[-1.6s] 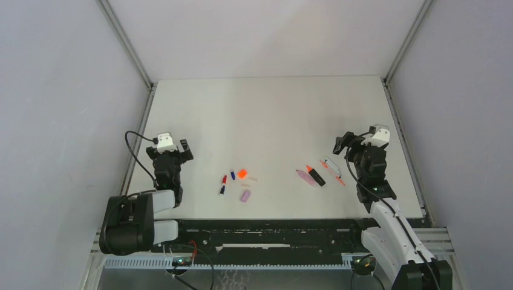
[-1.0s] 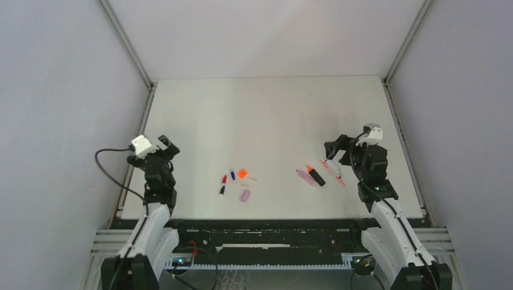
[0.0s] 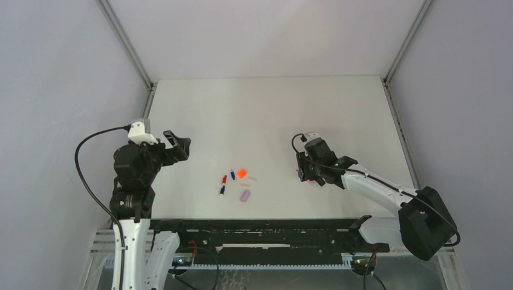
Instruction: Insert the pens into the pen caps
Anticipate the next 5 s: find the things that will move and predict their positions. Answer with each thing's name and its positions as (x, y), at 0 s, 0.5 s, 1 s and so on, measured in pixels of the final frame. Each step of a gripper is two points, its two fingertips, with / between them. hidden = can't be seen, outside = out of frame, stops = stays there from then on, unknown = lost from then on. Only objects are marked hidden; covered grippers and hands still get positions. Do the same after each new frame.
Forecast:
pink highlighter pen: (306, 178) hidden hidden hidden (285, 151) (274, 147) (265, 149) (259, 155) (251, 176) (244, 199) (243, 201)
robot's left gripper: (166, 143)/(189, 139) (166, 144)/(189, 140) (167, 144)/(189, 140) (167, 144)/(190, 141) (204, 151)/(220, 149) (248, 153)/(261, 154) (258, 146)/(266, 147) (264, 152)/(265, 152) (257, 183)/(257, 184) (251, 198)/(251, 198) (251, 200)/(251, 201)
robot's right gripper: (300, 174)/(310, 171) (302, 178)/(312, 176) (298, 183)/(307, 180) (296, 185)/(301, 184) (292, 169)/(294, 169) (275, 154)/(276, 154) (261, 159)/(262, 158) (257, 166)/(269, 159) (263, 184)/(268, 171) (250, 193)/(251, 182) (245, 192)/(246, 187)

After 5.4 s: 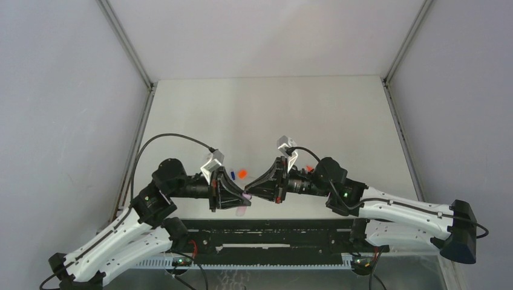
pink highlighter pen: (244, 201) (246, 195) (238, 182) (225, 166) (212, 150) (194, 147) stops
robot's left gripper: (251, 201)/(251, 201) (254, 193)/(254, 205) (254, 193)/(254, 201) (254, 195)/(254, 197) (217, 154)/(219, 155) (199, 149)/(201, 150) stops
robot's right gripper: (244, 189)/(244, 188) (254, 175)/(254, 174) (251, 177)/(251, 177) (249, 179)/(250, 177) (258, 179)/(270, 169) (254, 200)/(263, 197) (244, 198)/(251, 196) (240, 197)/(246, 195) (240, 195)/(248, 193) (243, 194)/(250, 191) (242, 191)/(247, 189)

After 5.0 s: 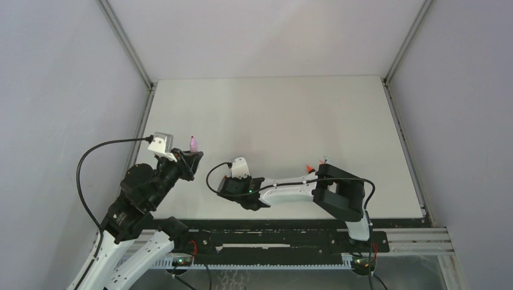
pink highlighter pen: (193, 147) (193, 147) (196, 149) (209, 158) (229, 174) (241, 184) stops
lilac highlighter cap: hidden hidden hidden hidden hidden (248, 151) (245, 156) (243, 160) (241, 164) (239, 167) (238, 170)
robot's left gripper: (199, 151)/(201, 152) (199, 151)/(201, 152) (199, 151)/(201, 152) (223, 164)/(225, 164) (242, 177)/(243, 179) (250, 186)/(251, 188) (250, 185)/(250, 187) (249, 184)/(250, 186) (249, 183)/(249, 185) (248, 184)/(248, 187) (248, 187)/(248, 190)
robot's right gripper: (242, 191)/(247, 189) (243, 191)/(249, 188) (246, 189)/(250, 187) (248, 168)/(252, 167) (249, 144)/(252, 143) (244, 141)/(246, 139) (240, 148)/(241, 146) (238, 153)/(239, 151) (236, 157)/(237, 155) (235, 164)/(236, 161) (236, 169)/(236, 165)

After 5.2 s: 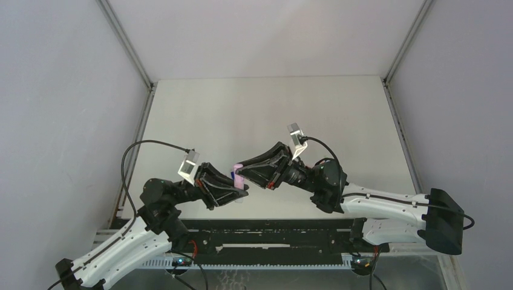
pink highlighter pen: (239, 186) (239, 188) (238, 189) (238, 190) (239, 189) (240, 187) (239, 190) (237, 194) (234, 201) (232, 207) (229, 211)
lilac highlighter cap: (238, 171) (239, 172) (238, 174) (238, 175) (240, 176) (244, 176) (243, 180) (241, 184) (237, 190) (233, 195) (231, 199)
robot's left gripper: (248, 187)/(248, 190) (248, 190)/(247, 192) (247, 190)/(246, 193) (246, 191)/(245, 194) (244, 187)/(243, 190) (247, 190)/(247, 193) (247, 195)/(247, 198) (244, 198)/(244, 200) (242, 203)/(242, 206) (240, 210)/(239, 213) (237, 213)/(237, 216)
robot's right gripper: (236, 169)/(236, 166) (237, 171)/(236, 168) (236, 173)/(236, 169) (236, 176)/(236, 172) (241, 190)/(243, 176) (254, 187)/(258, 165) (241, 184)/(242, 169) (237, 186)/(237, 183) (232, 193)/(231, 190) (229, 201)/(228, 198) (226, 205)/(226, 202)

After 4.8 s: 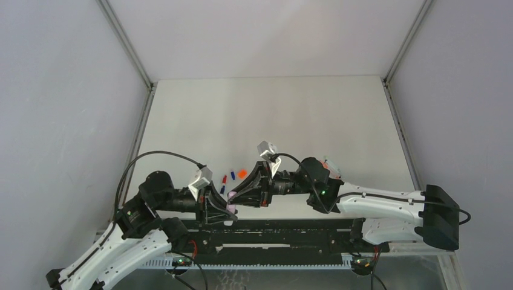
pink highlighter pen: (230, 209) (228, 214) (229, 212) (225, 179) hidden hidden (230, 148) stops
lilac highlighter cap: (232, 197) (229, 202) (231, 200) (224, 168) hidden hidden hidden hidden hidden (230, 139) (230, 139)
robot's left gripper: (238, 212)/(238, 214) (236, 216)/(235, 218) (236, 214)/(236, 217) (232, 176)/(233, 178) (225, 153)/(227, 153) (230, 145)/(232, 146) (231, 146)/(236, 148) (217, 127)/(235, 129) (178, 120)/(199, 117) (172, 131)/(195, 127) (171, 131)/(194, 127)
robot's right gripper: (227, 203)/(227, 200) (225, 208)/(225, 205) (227, 205)/(227, 202) (262, 194)/(271, 177) (278, 169)/(295, 161) (290, 164)/(307, 162) (292, 166)/(309, 165) (300, 167)/(318, 167) (312, 168)/(328, 171) (310, 174)/(323, 174) (304, 176)/(316, 175)

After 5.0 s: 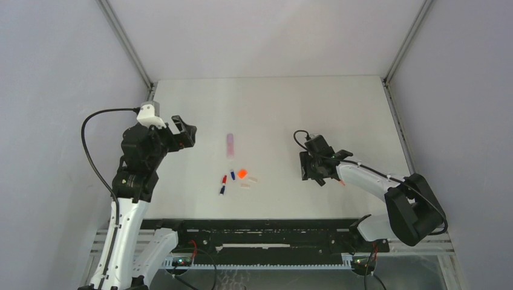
black highlighter with orange tip: (316, 175) (313, 176) (311, 177) (310, 177) (297, 168) (278, 154) (266, 149) (261, 148) (250, 144) (234, 137) (196, 122)
robot's left gripper: (171, 131)/(194, 127) (171, 131)/(194, 127) (171, 131)/(194, 127) (170, 131)/(194, 127) (176, 134)/(198, 131) (238, 150)/(253, 153) (257, 151)/(267, 154) (259, 154)/(265, 155) (260, 156)/(260, 156) (246, 147)/(247, 147) (198, 126)/(199, 126)
robot's right gripper: (304, 175)/(317, 174) (307, 173)/(321, 172) (304, 179)/(317, 177) (305, 174)/(315, 173) (309, 175)/(312, 174) (284, 152)/(286, 152) (262, 144)/(265, 144) (257, 146)/(260, 146) (255, 148)/(258, 148) (260, 144)/(275, 141) (265, 150)/(280, 147)

